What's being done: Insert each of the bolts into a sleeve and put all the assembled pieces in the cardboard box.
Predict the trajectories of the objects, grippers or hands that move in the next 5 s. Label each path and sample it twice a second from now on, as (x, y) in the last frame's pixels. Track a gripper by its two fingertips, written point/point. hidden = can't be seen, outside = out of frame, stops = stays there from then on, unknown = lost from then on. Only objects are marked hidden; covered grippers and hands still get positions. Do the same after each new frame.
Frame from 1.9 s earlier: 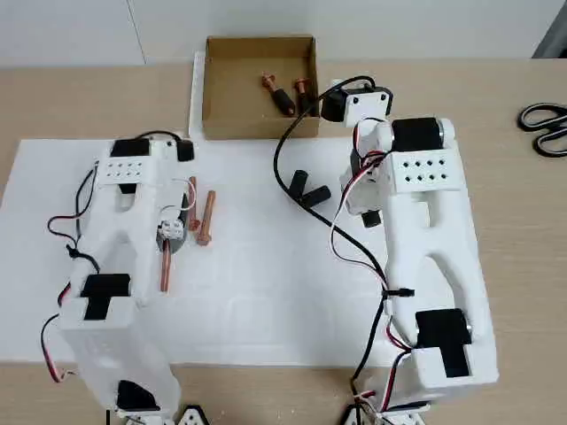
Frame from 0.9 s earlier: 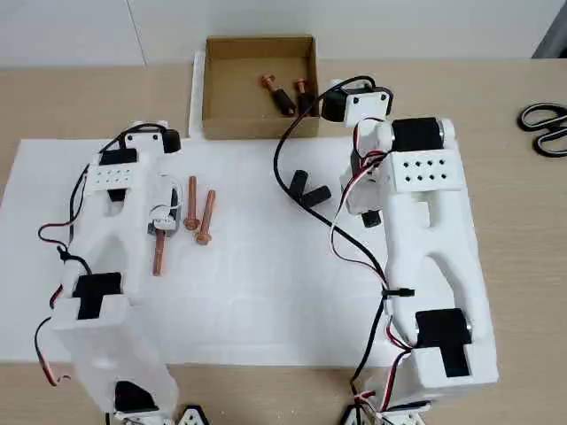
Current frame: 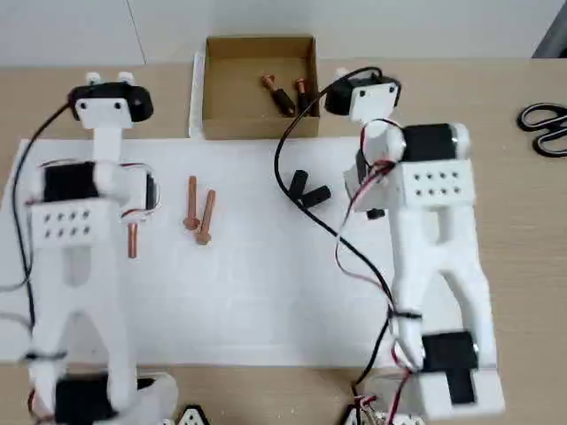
copper bolt: (133, 227) (120, 210) (175, 196) (230, 188) (255, 182) (280, 191) (291, 201) (292, 213) (291, 222) (290, 230) (289, 238)
black sleeve: (374, 207) (391, 202) hidden hidden hidden hidden hidden hidden hidden hidden hidden
left gripper: (127, 211)/(140, 211) (108, 183)/(127, 182) (164, 171)/(182, 169) (220, 163)/(238, 162) (245, 158)/(266, 158) (272, 166)/(292, 168) (284, 178)/(303, 181) (285, 192)/(305, 194) (284, 202)/(303, 205) (283, 212)/(302, 215) (282, 222)/(302, 225)
right gripper: (364, 207)/(384, 204) (379, 206)/(401, 200) (340, 221)/(361, 213) (325, 245)/(346, 236) (309, 245)/(330, 236) (293, 255)/(313, 244) (286, 259)/(306, 248) stops

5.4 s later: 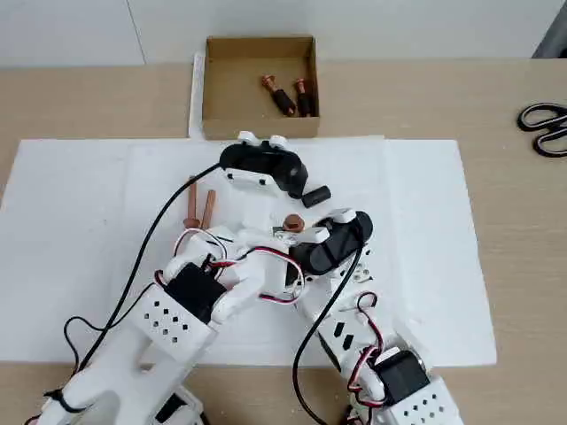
copper bolt: (289, 244) (299, 218) (312, 173) (324, 128) hidden hidden hidden hidden hidden (260, 99) (260, 99)
black sleeve: hidden hidden hidden (327, 127) hidden hidden hidden hidden hidden (264, 108) (264, 108)
left gripper: (282, 231)/(301, 234) (243, 233)/(271, 235) (183, 234)/(224, 234) (123, 235)/(176, 232) (113, 243)/(166, 238) (110, 251)/(162, 244) stops
right gripper: (283, 258)/(303, 247) (293, 228)/(312, 219) (304, 183)/(324, 175) (316, 138)/(335, 131) (283, 109)/(301, 103) (247, 86)/(263, 81) (249, 104)/(269, 96) (271, 96)/(298, 89) (294, 88)/(326, 82) (310, 104)/(343, 99) (318, 148)/(346, 145)

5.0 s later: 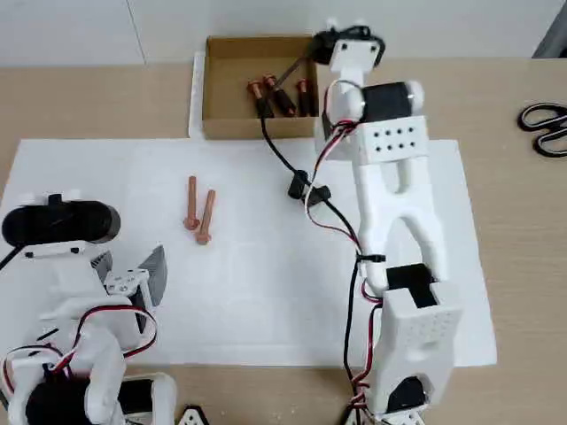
copper bolt: (192, 203) (192, 203) (192, 203) (192, 203) (192, 203) (192, 203) (192, 203) (192, 203) (188, 192) (182, 178) (178, 170)
black sleeve: (316, 197) (316, 196) (313, 193) (312, 194) (326, 189) (347, 181) (348, 178) (337, 179) stops
left gripper: (110, 251)/(162, 244) (110, 251)/(162, 244) (110, 251)/(162, 244) (110, 251)/(162, 244) (111, 249)/(162, 243) (121, 223)/(165, 220) (136, 207)/(165, 207) (168, 211)/(193, 211) (175, 199)/(196, 200) (173, 186)/(189, 188) (170, 177)/(182, 182)
right gripper: (320, 144)/(348, 142) (298, 185)/(327, 184) (298, 187)/(325, 193) (301, 189)/(322, 195) (316, 185)/(335, 189) (337, 178)/(357, 179) (338, 178)/(358, 175) (327, 180)/(347, 176) stops

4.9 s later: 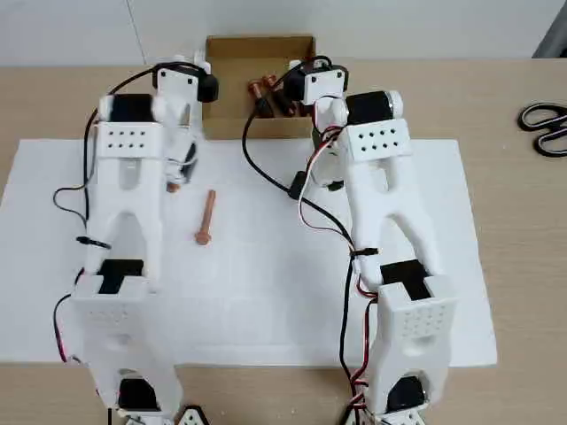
copper bolt: (178, 166) (178, 185) (177, 199) stops
left gripper: (171, 175)/(184, 179) (167, 186)/(173, 195) (161, 190)/(164, 203) (153, 165)/(161, 177) (145, 141)/(157, 151) (139, 128)/(158, 129) (135, 124)/(161, 110) (149, 160)/(165, 142) (163, 196)/(169, 173) (165, 205)/(167, 185) (163, 205)/(164, 191)

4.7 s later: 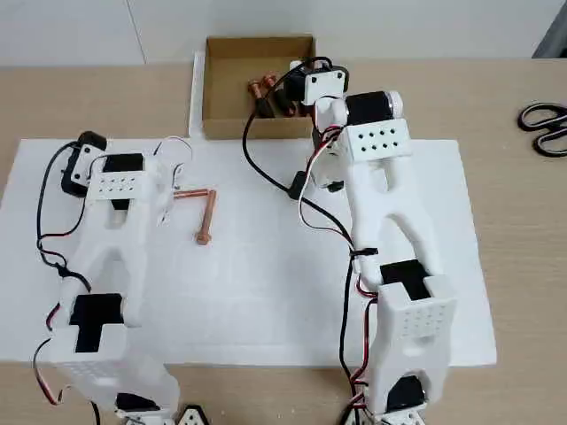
copper bolt: (178, 196) (179, 198) (176, 180) (173, 162) (175, 154) (178, 152) (190, 157) (238, 157) (244, 154) (246, 161) (251, 170)
left gripper: (164, 204)/(166, 188) (162, 205)/(162, 193) (160, 181)/(164, 170) (158, 156)/(167, 148) (160, 142)/(173, 135) (164, 140)/(176, 133) (177, 143)/(190, 137) (225, 142)/(239, 136) (231, 136)/(248, 130) (232, 142)/(250, 136) (238, 151)/(257, 146)
right gripper: (324, 181)/(344, 176) (324, 181)/(344, 176) (324, 173)/(343, 169) (323, 165)/(342, 161) (329, 157)/(348, 152) (329, 171)/(349, 165) (318, 189)/(339, 181) (286, 208)/(305, 198) (269, 220)/(288, 209) (260, 225)/(280, 214) (258, 227)/(277, 215)

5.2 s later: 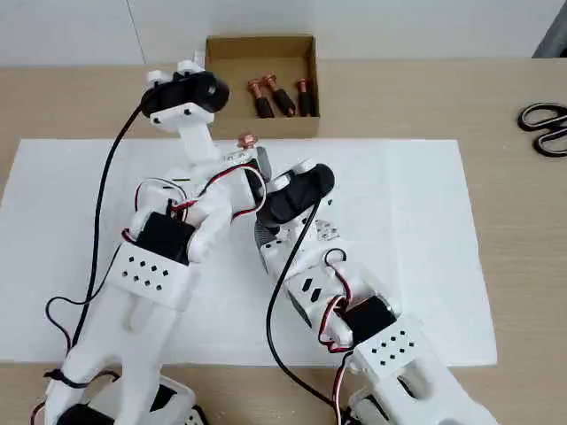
copper bolt: (253, 174) (255, 179) (258, 194) (260, 205) (260, 209) hidden hidden (315, 123) (289, 56) hidden hidden
black sleeve: hidden hidden hidden hidden hidden hidden hidden (315, 128) (288, 62) (282, 73) hidden
left gripper: (242, 155)/(260, 150) (244, 159)/(263, 155) (246, 177)/(265, 174) (248, 190)/(267, 189) (245, 188)/(273, 187) (235, 174)/(286, 171) (174, 175)/(227, 165) (106, 190)/(165, 186) (108, 195)/(166, 192) stops
right gripper: (258, 227)/(277, 215) (258, 227)/(277, 215) (258, 227)/(277, 215) (257, 227)/(277, 215) (258, 227)/(277, 216) (260, 226)/(279, 214) (274, 217)/(293, 206) (306, 135)/(325, 128) (279, 69)/(297, 64) (275, 78)/(294, 73) (283, 77)/(307, 72)

